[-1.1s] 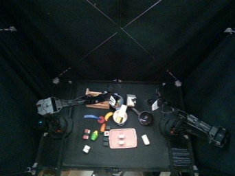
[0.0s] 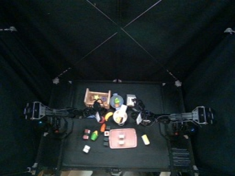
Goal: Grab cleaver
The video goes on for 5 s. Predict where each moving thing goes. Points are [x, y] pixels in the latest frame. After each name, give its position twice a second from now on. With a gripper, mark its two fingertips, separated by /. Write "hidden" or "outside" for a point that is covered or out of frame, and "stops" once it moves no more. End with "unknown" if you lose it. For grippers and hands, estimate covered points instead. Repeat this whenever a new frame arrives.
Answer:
robot's left gripper: [109, 110]/[110, 113] [107, 110]/[109, 115] [107, 110]/[109, 116] [106, 110]/[108, 116] [100, 109]/[101, 115] [99, 109]/[100, 114] stops
robot's right gripper: [128, 116]/[129, 115] [124, 113]/[127, 110] [122, 114]/[125, 111] [118, 121]/[122, 120] [115, 122]/[118, 120] [117, 123]/[121, 122] [117, 120]/[122, 118] stops

